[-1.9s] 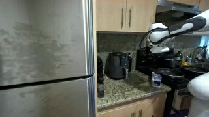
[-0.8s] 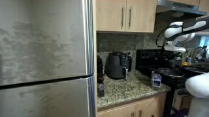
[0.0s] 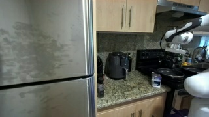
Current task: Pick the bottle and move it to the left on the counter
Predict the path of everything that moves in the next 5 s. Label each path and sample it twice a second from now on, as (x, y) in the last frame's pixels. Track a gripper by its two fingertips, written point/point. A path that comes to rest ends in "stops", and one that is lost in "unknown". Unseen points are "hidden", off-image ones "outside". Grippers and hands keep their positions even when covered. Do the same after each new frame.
clear bottle with blue label: (157, 80) (157, 80) (157, 80) (157, 80) (157, 80) (158, 80) (161, 80) (162, 81) stops
gripper: (171, 67)/(161, 65) (169, 68)/(159, 66) (164, 68)/(155, 66) (162, 70)/(153, 68) (160, 73)/(151, 71) (162, 77)/(152, 75) (166, 77)/(157, 76) (169, 73)/(161, 70) (170, 72)/(164, 68) (169, 70)/(163, 65) (167, 69)/(161, 64)

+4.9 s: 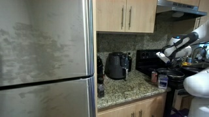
gripper: (167, 69)/(161, 63) (166, 70)/(159, 65) (165, 71)/(158, 66) (165, 73)/(158, 68) (168, 77)/(160, 73) (171, 75)/(163, 71) (171, 72)/(164, 67) (169, 72)/(163, 68) (167, 74)/(161, 69) (167, 76)/(161, 72) (168, 76)/(163, 73)

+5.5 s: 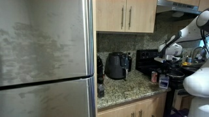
clear bottle with blue label: (164, 81) (159, 75) (155, 70) (152, 69) (146, 62) (138, 58) (127, 57) (119, 59) (111, 62) (105, 66) (103, 69)
gripper: (167, 77)/(162, 74) (166, 76)/(162, 74) (157, 65)/(153, 63) (157, 67)/(153, 64) (147, 55)/(142, 54) (145, 54)/(140, 53) (130, 52)/(125, 51) (127, 52)/(122, 52) (114, 56)/(109, 57) (107, 60)/(102, 61) (106, 60)/(102, 61)

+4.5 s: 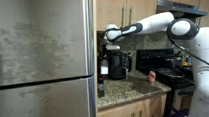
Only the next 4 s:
clear bottle with blue label: (104, 67) (103, 69) (102, 71) (100, 75) (99, 77) (98, 79) stops
gripper: (107, 60)/(102, 61) (106, 61)/(102, 61) (103, 65)/(99, 66) (100, 68)/(96, 69) (100, 70)/(96, 72) (101, 76)/(96, 77) (100, 76)/(95, 78) (101, 72)/(95, 75) unknown

